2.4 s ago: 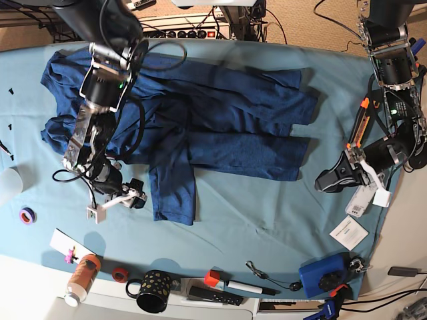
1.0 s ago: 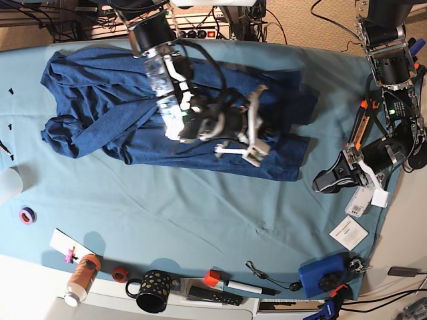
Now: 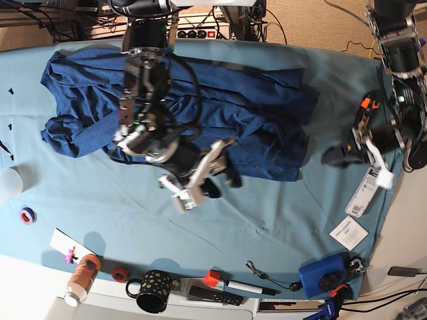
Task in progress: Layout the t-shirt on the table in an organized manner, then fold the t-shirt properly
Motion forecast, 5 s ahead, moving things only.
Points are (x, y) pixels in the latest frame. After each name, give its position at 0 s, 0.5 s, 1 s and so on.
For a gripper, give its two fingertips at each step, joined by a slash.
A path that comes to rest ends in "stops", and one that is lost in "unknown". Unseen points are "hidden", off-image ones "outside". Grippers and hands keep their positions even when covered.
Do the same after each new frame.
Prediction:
robot's left gripper: (335, 169)/(328, 167) (333, 139)/(326, 139) (329, 136)/(320, 136) (334, 152)/(319, 146) (328, 136)/(313, 130) (313, 131)/(298, 127) (316, 136)/(300, 134) (278, 132)/(263, 130) (282, 141)/(266, 140) (269, 139)/(265, 139) (260, 144)/(258, 143)
robot's right gripper: (240, 176)/(223, 185) (193, 173)/(176, 177) (167, 165)/(151, 167) (165, 165)/(149, 167) (164, 164)/(148, 166) (164, 164)/(148, 166) (164, 164)/(148, 166) (164, 164)/(148, 166) (164, 164)/(148, 166) (164, 164)/(148, 166) (120, 168)/(103, 169)

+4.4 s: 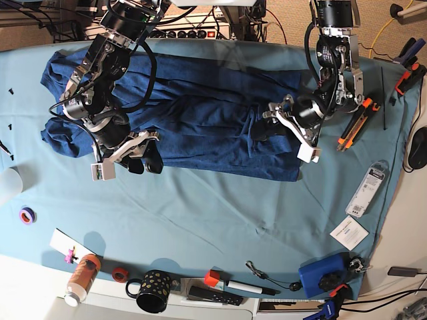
dark blue t-shirt: (174, 113) (173, 113) (155, 110) (134, 107) stops
robot's left gripper: (274, 141)/(259, 140) (261, 144)/(259, 143) (228, 139)/(226, 138) (146, 137)/(145, 135) (147, 139)/(133, 120) (115, 97)/(113, 89) (196, 161)/(195, 160) (201, 132)/(201, 132) (163, 87)/(163, 87) (177, 120)/(177, 119) (186, 124)/(186, 123)
robot's right gripper: (164, 164)/(148, 166) (132, 166)/(116, 168) (80, 167)/(62, 167) (42, 158)/(26, 154) (42, 158)/(26, 153) (43, 158)/(27, 153) (44, 160)/(28, 155) (52, 159)/(36, 154) stops

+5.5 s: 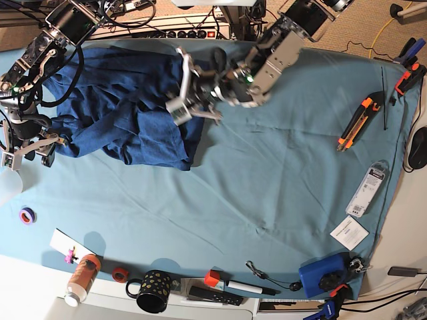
robot's left gripper: (167, 97)/(167, 97) (137, 68)/(137, 67) (174, 117)/(174, 117) (148, 131)/(148, 130) (128, 135)/(127, 134) (227, 183)/(226, 183) (243, 168)/(242, 168) (243, 165)/(242, 165) stops
robot's right gripper: (55, 159)/(39, 154) (55, 159)/(39, 154) (55, 159)/(39, 154) (60, 158)/(44, 152) (72, 160)/(56, 157) (124, 143)/(124, 143) (196, 119)/(195, 119) (170, 127)/(170, 127) (104, 159)/(104, 159) (161, 142)/(161, 142) (149, 122)/(149, 122)

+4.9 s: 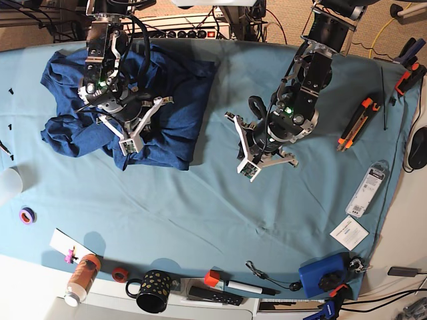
robot's left gripper: (242, 163)/(241, 162) (242, 163)/(241, 162) (241, 164)/(241, 163) (241, 164)/(241, 163) (241, 164)/(241, 163) (241, 164)/(241, 164) (244, 159)/(244, 158) (242, 158)/(242, 158) (239, 157)/(234, 154) stops
robot's right gripper: (153, 121)/(153, 121) (143, 132)/(143, 132) (141, 133)/(141, 133) (115, 141)/(114, 141) (101, 125)/(101, 125) (59, 144)/(59, 144) (27, 129)/(12, 123) (45, 113)/(38, 106) (63, 109)/(54, 103) (77, 111)/(70, 105) (96, 116)/(90, 112)

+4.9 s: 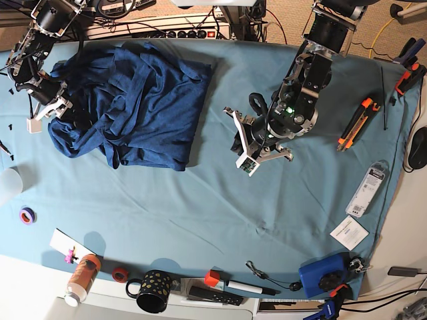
dark blue t-shirt: (130, 105) (131, 105) (140, 105) (148, 106) (157, 107) (159, 111) (159, 112) (163, 113) stops
robot's left gripper: (239, 157)/(234, 154) (232, 150)/(230, 148) (232, 150)/(230, 148) (232, 150)/(230, 148) (232, 148)/(230, 147) (231, 145)/(229, 144) (231, 145)/(229, 144) (231, 145)/(229, 144) (233, 145)/(231, 144) (235, 147)/(229, 141) (235, 147)/(229, 141)
robot's right gripper: (97, 117)/(89, 113) (98, 110)/(97, 110) (116, 123)/(115, 123) (155, 120)/(153, 121) (181, 124)/(179, 125) (189, 131)/(186, 132) (198, 131)/(183, 140) (217, 145)/(200, 156) (189, 150)/(171, 157) (110, 110)/(91, 109) (127, 100)/(113, 98)

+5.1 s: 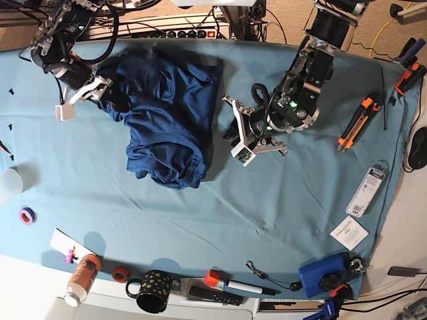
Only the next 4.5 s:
dark blue t-shirt: (166, 114) (167, 114) (168, 115) (173, 119) (174, 120) stops
robot's left gripper: (235, 147)/(229, 141) (235, 147)/(229, 141) (235, 147)/(228, 142) (242, 153)/(236, 148) stops
robot's right gripper: (131, 103)/(117, 102) (128, 111)/(127, 111) (129, 120)/(128, 121) (202, 102)/(201, 103) (211, 88)/(206, 95) (209, 110)/(207, 114) (162, 127)/(162, 127) (165, 125)/(165, 125) (200, 109)/(200, 109) (238, 86)/(237, 86)

